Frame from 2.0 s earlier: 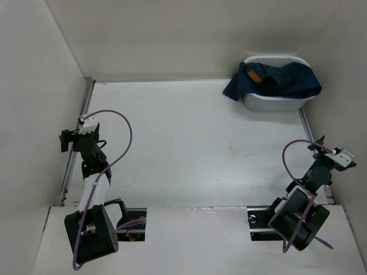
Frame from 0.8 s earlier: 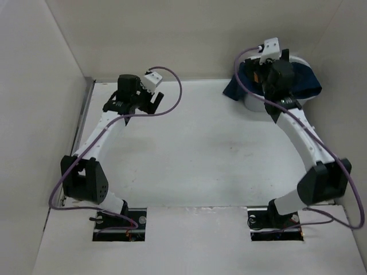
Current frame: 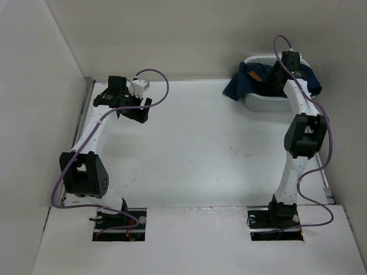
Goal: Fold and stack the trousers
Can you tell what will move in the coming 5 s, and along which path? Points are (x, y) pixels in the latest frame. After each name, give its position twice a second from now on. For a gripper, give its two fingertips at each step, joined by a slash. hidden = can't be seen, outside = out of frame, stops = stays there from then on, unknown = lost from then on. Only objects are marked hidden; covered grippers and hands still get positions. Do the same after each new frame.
dark blue jeans: (272, 81) (250, 70) (162, 57) (180, 132) (187, 151) (188, 150) (198, 144) (201, 143) (200, 141) (191, 135) (172, 125)
robot's left gripper: (133, 111)/(148, 118) (125, 108)/(142, 116) (108, 101)/(128, 104) (111, 91)/(130, 94) (146, 123)/(159, 137) (147, 158)/(152, 166) (135, 121)/(138, 123) (170, 135)/(175, 153) (162, 179)/(161, 195) (158, 168)/(158, 169) (91, 84)/(93, 86)
robot's right gripper: (269, 81)/(275, 84) (265, 38)/(265, 38) (144, 0)/(144, 0) (192, 81)/(193, 81) (229, 135)/(246, 143) (214, 131)/(225, 138) (236, 141)/(240, 145) (248, 166)/(255, 185) (261, 153)/(267, 171) (252, 153)/(252, 153) (231, 113)/(231, 113)

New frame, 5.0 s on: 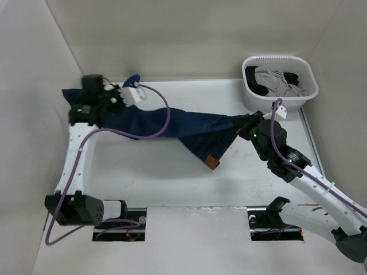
dark blue jeans: (172, 124) (182, 141) (181, 142) (182, 138) (187, 108) (195, 151) (194, 152) (190, 157) stops
robot's left gripper: (119, 97)/(120, 99) (116, 118)/(125, 132) (99, 140)/(111, 143) (106, 140)/(107, 140) (57, 109)/(59, 109) (70, 161)/(72, 162) (60, 166)/(62, 167) (73, 102)/(88, 112) (128, 97)/(140, 100) (140, 93)/(142, 94) (118, 78)/(129, 77)
robot's right gripper: (236, 118)/(236, 118) (258, 123)/(258, 123) (259, 124)/(259, 124) (261, 121)/(261, 121) (258, 50)/(258, 50) (268, 158)/(268, 158) (279, 171)/(280, 175) (267, 140)/(280, 157) (245, 125)/(260, 137) (248, 132)/(261, 145) (253, 135)/(265, 148)

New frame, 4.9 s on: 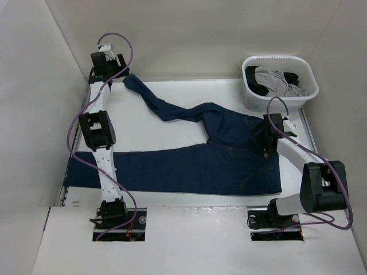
robot's left gripper: (117, 71)/(129, 69) (130, 87)/(138, 88) (118, 101)/(120, 101) (101, 101)/(103, 101) (102, 118)/(104, 119) (95, 122)/(98, 122) (94, 103)/(107, 106) (79, 118)/(92, 117) (90, 113)/(92, 113) (88, 120)/(90, 120) (75, 127)/(76, 128)
robot's right gripper: (253, 134)/(265, 148) (259, 133)/(272, 147) (271, 127)/(284, 140) (265, 126)/(266, 128) (246, 119)/(256, 127) (258, 134)/(258, 134) (266, 142)/(266, 142) (259, 146)/(259, 146) (253, 124)/(269, 132) (255, 122)/(258, 124) (260, 143)/(260, 143)

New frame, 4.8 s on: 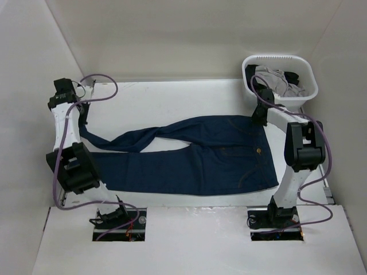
dark blue jeans: (183, 160) (183, 161) (183, 162) (182, 163) (181, 163) (181, 163) (181, 164) (182, 164) (183, 163) (180, 166) (175, 171)
robot's left gripper: (81, 124)/(83, 124) (82, 115)/(84, 116) (112, 104)/(122, 112) (61, 91)/(74, 87) (95, 105)/(106, 102) (97, 110)/(107, 110) (92, 122)/(93, 122) (68, 124)/(69, 124) (58, 118)/(60, 119) (56, 148)/(57, 148) (61, 151)/(63, 151)
robot's right gripper: (256, 124)/(256, 124) (262, 150)/(262, 150) (255, 152)/(255, 152) (253, 155)/(253, 155) (253, 152)/(253, 152) (259, 145)/(260, 145) (248, 123)/(264, 129) (251, 130)/(254, 131) (266, 130)/(266, 130) (259, 158)/(268, 174) (258, 164)/(266, 185)

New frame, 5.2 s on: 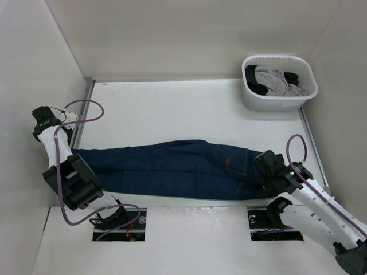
dark blue jeans: (175, 171) (173, 170) (172, 168) (172, 168) (171, 167) (172, 157) (172, 138) (172, 137) (172, 137) (176, 132) (177, 131)
robot's left gripper: (62, 150)/(63, 151) (68, 147)/(70, 148) (88, 163)/(93, 167) (113, 129)/(118, 140) (177, 170)/(173, 181) (183, 145)/(184, 155) (181, 120)/(182, 130) (134, 123)/(140, 133) (86, 154)/(96, 159) (88, 126)/(99, 133) (75, 136)/(86, 143)
robot's right gripper: (257, 166)/(264, 186) (249, 170)/(254, 186) (247, 161)/(254, 179) (239, 156)/(255, 169) (244, 161)/(261, 173) (242, 160)/(254, 176) (248, 137)/(261, 151) (248, 136)/(263, 149) (243, 140)/(254, 155) (259, 140)/(272, 154) (247, 132)/(258, 147)

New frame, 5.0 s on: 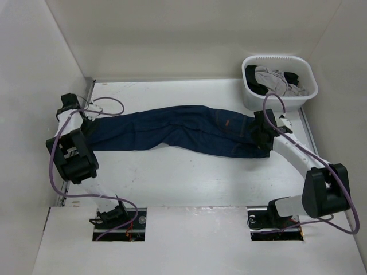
dark blue jeans: (177, 131) (177, 131) (177, 133) (178, 137) (179, 140) stops
robot's left gripper: (74, 132)/(85, 139) (80, 143)/(86, 147) (80, 140)/(81, 141) (77, 132)/(78, 133) (74, 143)/(82, 150) (71, 138)/(82, 147) (79, 138)/(89, 147) (83, 139)/(91, 147) (86, 145)/(92, 153) (91, 145)/(97, 153) (96, 147)/(98, 150)
robot's right gripper: (249, 131)/(260, 147) (243, 132)/(253, 145) (253, 138)/(254, 139) (270, 129)/(270, 129) (260, 151)/(270, 167) (259, 149)/(267, 167) (258, 146)/(264, 158) stops

